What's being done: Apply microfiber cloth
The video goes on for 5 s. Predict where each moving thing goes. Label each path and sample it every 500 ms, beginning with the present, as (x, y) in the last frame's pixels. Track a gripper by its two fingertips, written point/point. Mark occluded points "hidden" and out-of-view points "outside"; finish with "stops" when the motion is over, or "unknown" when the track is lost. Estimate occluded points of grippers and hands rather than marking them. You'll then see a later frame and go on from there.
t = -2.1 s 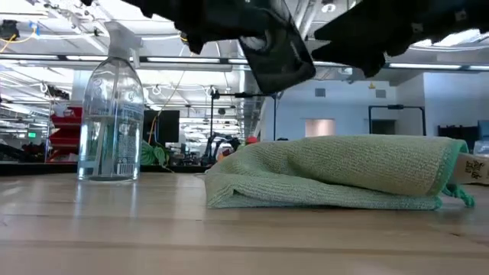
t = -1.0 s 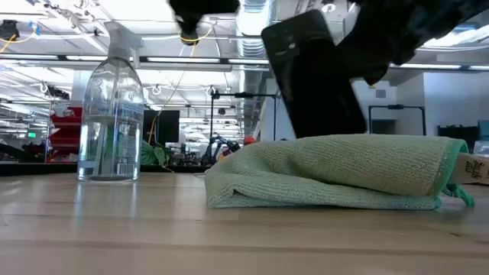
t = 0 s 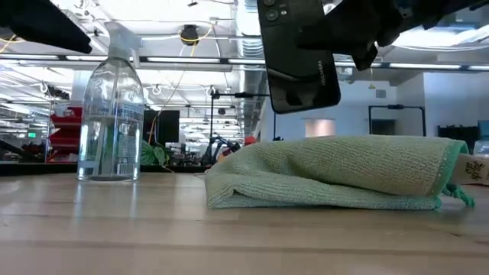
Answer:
black smartphone: (297, 46) (294, 43) (293, 35) (299, 31) (314, 19) (312, 21) (310, 23) stops
clear spray bottle: (112, 108) (113, 109) (116, 108) (108, 99) (66, 73) (73, 73) (79, 73) (88, 73) (106, 74) (127, 75) (154, 75)
left gripper: (90, 52)/(91, 40) (110, 62)/(110, 52) (141, 62)/(133, 52) (139, 45)/(134, 41) (96, 0)/(114, 0) (97, 0)/(113, 0) (98, 0)/(112, 0) (103, 0)/(113, 0) (119, 0)/(126, 0) (138, 0)/(142, 0) (163, 0)/(164, 0)
right gripper: (296, 43)/(303, 37) (293, 42)/(301, 35) (289, 32)/(297, 26) (290, 27)/(298, 21) (311, 13)/(318, 8) (310, 15)/(317, 9) (309, 17)/(316, 11) (308, 18)/(315, 12) stops

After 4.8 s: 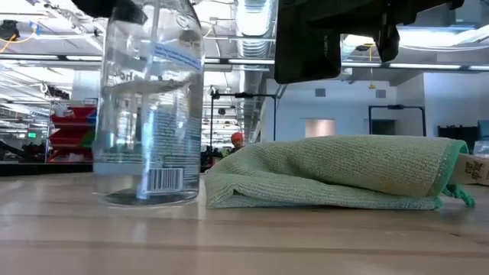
black smartphone: (309, 25) (308, 25) (308, 25) (308, 27) (308, 28) (307, 27) (307, 27) (307, 24) (307, 21) (306, 12) (303, 0)
clear spray bottle: (151, 75) (159, 76) (160, 76) (148, 65) (161, 61) (191, 57) (202, 55) (216, 46) (219, 46) stops
green microfiber cloth: (340, 173) (343, 173) (343, 173) (345, 173) (353, 173) (366, 173) (371, 173) stops
left gripper: (159, 0)/(160, 0) (168, 0)/(168, 0) (170, 0)/(170, 0) outside outside outside outside outside outside outside outside
right gripper: (308, 21)/(315, 15) (307, 21)/(314, 15) (307, 21)/(314, 15) (307, 24)/(314, 18) (306, 26)/(314, 20) (306, 26)/(313, 20) (306, 25)/(313, 19) (306, 23)/(313, 17) (306, 20)/(313, 14) (304, 14)/(312, 8) (303, 0)/(311, 0)

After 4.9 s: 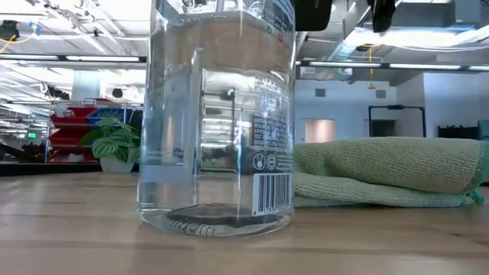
black smartphone: (303, 0) (304, 0) (305, 0) (320, 1) (326, 2) stops
clear spray bottle: (220, 48) (224, 52) (232, 61) (195, 76) (193, 83) (205, 84) (215, 87) (223, 91) (223, 91) (209, 96) (174, 128)
left gripper: outside outside outside (199, 0)/(195, 0) (208, 0)/(202, 0) (216, 0)/(211, 0) (226, 0)/(217, 0) (222, 0)/(214, 0) (228, 24)/(222, 20) (216, 33)/(208, 35) (151, 63)/(147, 58)
right gripper: (303, 0)/(310, 0) (304, 0)/(312, 0) (305, 0)/(313, 0) (319, 0)/(326, 0) (325, 0)/(332, 0) stops

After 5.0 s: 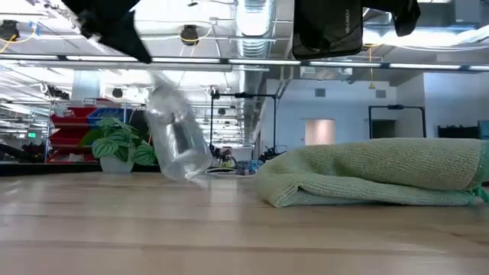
black smartphone: (329, 5) (333, 17) (337, 29) (350, 37) (362, 42) (358, 55) (315, 63) (285, 70) (276, 77) (272, 83) (268, 90)
clear spray bottle: (174, 128) (164, 140) (153, 153) (149, 157) stops
green microfiber cloth: (374, 173) (374, 173) (374, 173) (374, 173) (374, 172) (350, 170) (305, 170) (272, 168) (255, 163) (242, 167) (241, 170)
left gripper: (151, 63)/(147, 58) (192, 77)/(196, 67) (234, 91)/(246, 76) (219, 115)/(284, 119) (225, 155)/(301, 167) (243, 165)/(260, 159) (204, 161)/(218, 161) (177, 151)/(190, 151) (169, 130)/(183, 123) (109, 152)/(131, 139) (83, 194)/(111, 173)
right gripper: (327, 0)/(334, 0) (331, 11)/(338, 9) (335, 23)/(342, 18) (347, 32)/(353, 26) (358, 36)/(365, 30) (350, 51)/(356, 45) (307, 57)/(314, 50) (278, 63)/(286, 57) (269, 73)/(278, 67) (266, 82)/(274, 76) (263, 90)/(271, 84)

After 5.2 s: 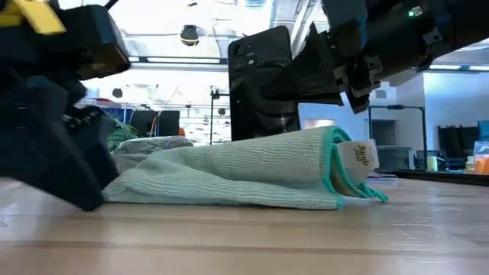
black smartphone: (265, 92) (261, 94) (261, 95) (260, 96) (259, 95) (258, 94) (256, 100) (252, 99) (247, 92) (242, 84) (238, 79)
green microfiber cloth: (243, 170) (271, 170) (238, 172) (177, 181) (172, 188) (193, 186) (208, 168) (207, 156) stops
left gripper: (92, 209)/(119, 183) (144, 197)/(152, 183) (131, 161)/(140, 154) (60, 140)/(75, 132) (29, 171)/(56, 157) (42, 177)/(127, 151) (125, 125)/(182, 109) (196, 82)/(210, 76) (210, 82)/(222, 74) (224, 82)/(234, 73) (236, 82)/(245, 72)
right gripper: (261, 93)/(269, 87) (256, 94)/(264, 88) (256, 94)/(264, 88) (256, 93)/(264, 86) (254, 91)/(263, 85) (254, 89)/(262, 83) (248, 93)/(256, 87) (242, 90)/(250, 84) (238, 80)/(246, 73) (234, 69)/(242, 63) (232, 64)/(240, 58)

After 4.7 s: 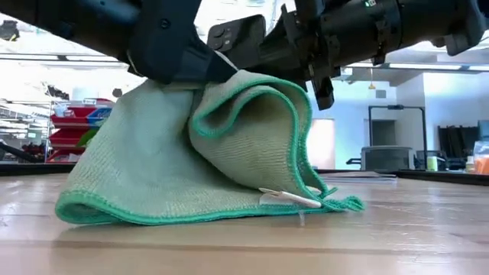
black smartphone: (240, 81) (237, 78) (233, 78) (227, 69) (228, 72) (238, 95) (245, 109) (246, 106) (241, 103) (240, 103) (243, 105)
green microfiber cloth: (203, 154) (207, 154) (202, 159) (184, 159) (175, 159) (175, 150) (180, 136) (180, 133) (175, 133) (184, 119) (187, 128)
left gripper: (229, 82)/(238, 72) (240, 82)/(249, 72) (228, 95)/(238, 84) (189, 94)/(200, 83) (173, 88)/(182, 79) (198, 73)/(206, 65) (231, 58)/(240, 48) (241, 60)/(249, 50) (235, 61)/(243, 51) (233, 50)/(242, 41) (234, 58)/(243, 49)
right gripper: (232, 65)/(241, 59) (231, 64)/(240, 57) (230, 65)/(238, 58) (225, 55)/(234, 49) (228, 62)/(236, 56) (236, 87)/(244, 80) (241, 98)/(249, 92) stops

